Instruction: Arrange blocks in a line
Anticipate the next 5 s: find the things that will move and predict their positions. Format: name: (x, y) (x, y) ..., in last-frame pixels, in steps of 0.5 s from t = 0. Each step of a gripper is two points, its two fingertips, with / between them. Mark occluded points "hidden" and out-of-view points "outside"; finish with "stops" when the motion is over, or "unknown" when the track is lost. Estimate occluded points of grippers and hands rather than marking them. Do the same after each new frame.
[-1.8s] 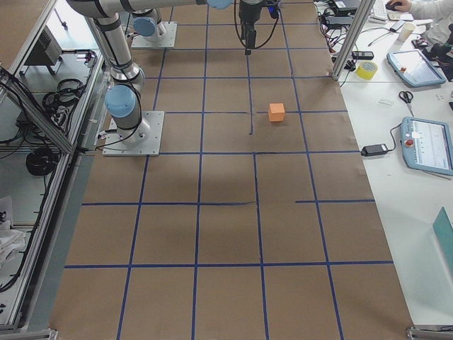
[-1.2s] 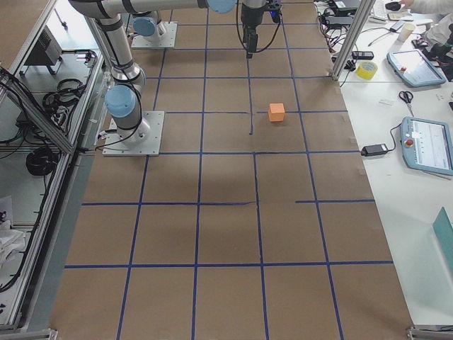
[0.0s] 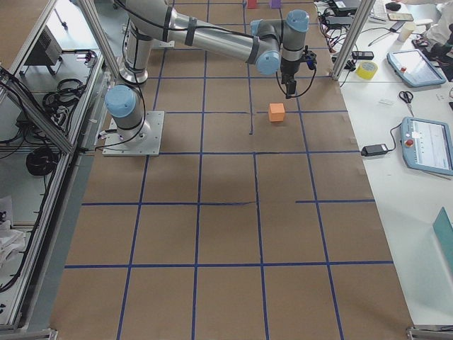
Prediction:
orange block: (276, 112) (276, 112) (276, 112) (275, 103) (273, 86) (270, 69) (266, 69) (263, 69) stops
robot's left gripper: outside outside outside outside outside outside outside outside outside outside/(256, 0) (261, 20)/(264, 30)
robot's right gripper: (284, 84)/(288, 97) (284, 99)/(288, 112) (279, 103)/(283, 116) (278, 108)/(281, 118) (280, 88)/(281, 95) (272, 65)/(273, 72) (264, 65)/(265, 71) (264, 64)/(265, 72) (271, 54)/(271, 66) (271, 54)/(273, 69) (254, 37)/(257, 52)

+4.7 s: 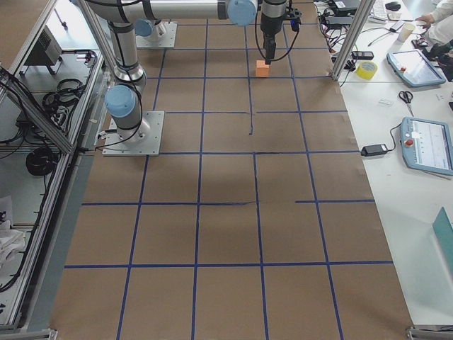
orange block: (263, 69) (263, 69) (263, 69) (263, 68) (263, 67) (263, 66) (267, 54) (274, 28) hidden hidden hidden
robot's left gripper: (257, 3)/(260, 12) (263, 31)/(265, 41) (265, 48)/(267, 59) (264, 57)/(264, 68) (263, 61)/(261, 72) (264, 64)/(263, 73) (266, 58)/(266, 65) (275, 28)/(277, 34) (275, 1)/(277, 6) outside outside
robot's right gripper: (266, 48)/(267, 64) (251, 35)/(254, 50) (250, 36)/(253, 51) (248, 36)/(251, 51) (247, 37)/(250, 52) (246, 38)/(249, 53) stops

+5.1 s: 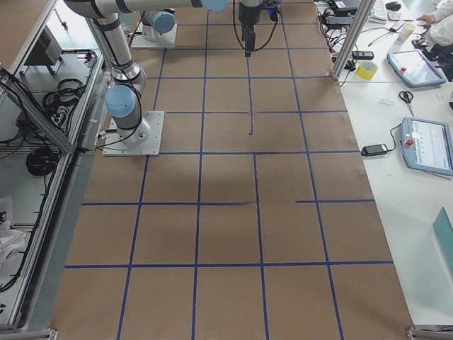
robot's left gripper: outside outside outside outside/(264, 2) (264, 0)/(265, 4) outside/(265, 6) outside outside outside outside outside

